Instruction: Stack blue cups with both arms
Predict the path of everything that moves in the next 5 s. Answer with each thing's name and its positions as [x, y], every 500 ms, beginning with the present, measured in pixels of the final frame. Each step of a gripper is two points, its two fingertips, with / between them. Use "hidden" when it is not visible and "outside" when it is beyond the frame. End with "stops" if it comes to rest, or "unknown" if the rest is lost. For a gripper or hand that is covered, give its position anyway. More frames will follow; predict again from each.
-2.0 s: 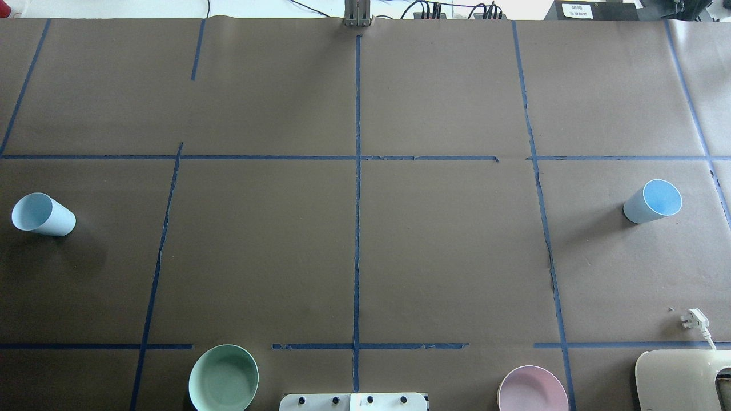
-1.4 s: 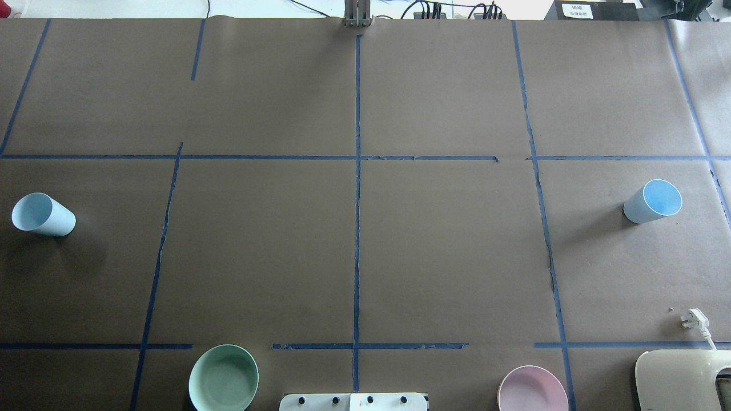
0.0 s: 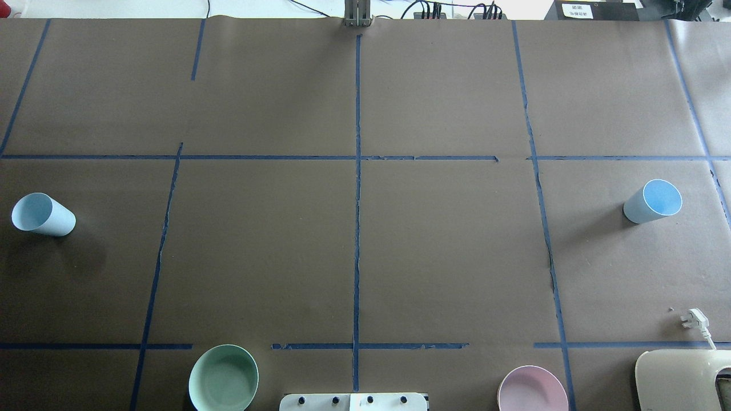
pale blue cup: [43, 215] [43, 215] [43, 215] [43, 215] [42, 216] [43, 214] [76, 197] [151, 168] [289, 207] [342, 220] [361, 218]
robot's left gripper: outside outside outside/[24, 206] outside/[33, 218] [8, 224]/[37, 223] [30, 220]/[31, 220] [58, 192]/[59, 192] [147, 179]/[149, 178] [279, 220]/[281, 220] [340, 227]/[342, 226] [346, 225]/[348, 224]

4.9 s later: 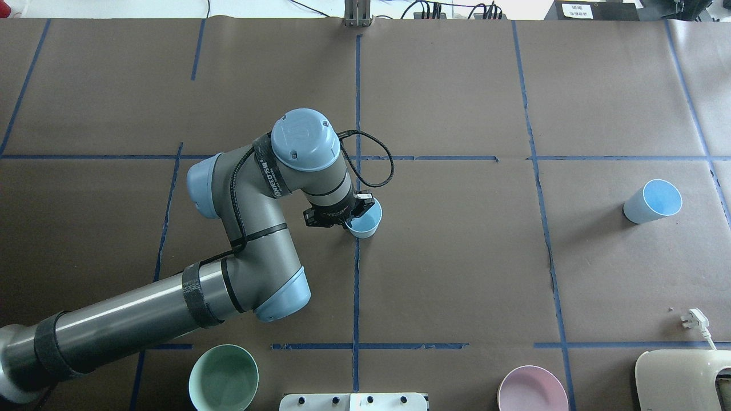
pale blue cup: [363, 218] [356, 219] [350, 220] stops
robot's left gripper: [346, 225]/[348, 224] [345, 224]/[346, 224] [339, 224]/[348, 221] [322, 227]/[363, 213] [321, 224]/[362, 210] [295, 216]/[337, 201] [255, 206]/[302, 191] [186, 197]/[239, 186] [167, 195]/[221, 185] stops
robot's right gripper: outside outside outside outside outside outside outside outside [682, 182]/[722, 186] [664, 195]/[703, 199] [658, 202]/[693, 204]

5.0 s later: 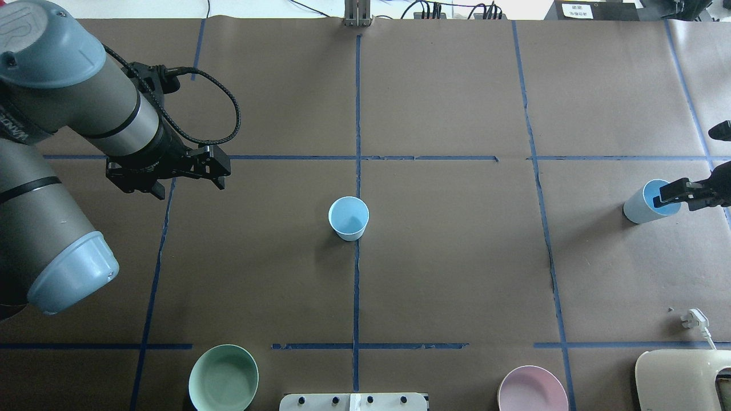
blue cup: [653, 201] [647, 187] [641, 174] [577, 154] [459, 135] [403, 176] [372, 188] [355, 196] [348, 204] [348, 216] [348, 216]
robot's left gripper: [166, 194]/[220, 185] [165, 194]/[220, 184] [135, 186]/[191, 178] [68, 170]/[124, 175] outside/[40, 156] outside/[2, 150] outside stops
robot's right gripper: [658, 202]/[693, 204] [662, 199]/[669, 200] [657, 170]/[658, 171] [588, 115]/[590, 116] [471, 145]/[473, 145] [424, 185]/[425, 185] [388, 195]/[389, 196] [370, 202]/[372, 203] [365, 209]/[367, 209] [360, 209]/[366, 210] [349, 206]/[378, 210]

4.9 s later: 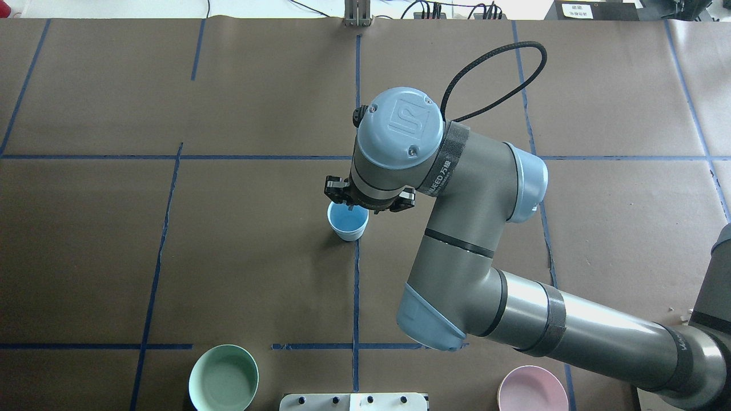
robot's right gripper: [352, 207]/[374, 210] [339, 203]/[388, 209] [350, 191]/[400, 197] [431, 149]/[482, 152] [561, 125]/[610, 120] [718, 138]/outside outside outside outside outside outside

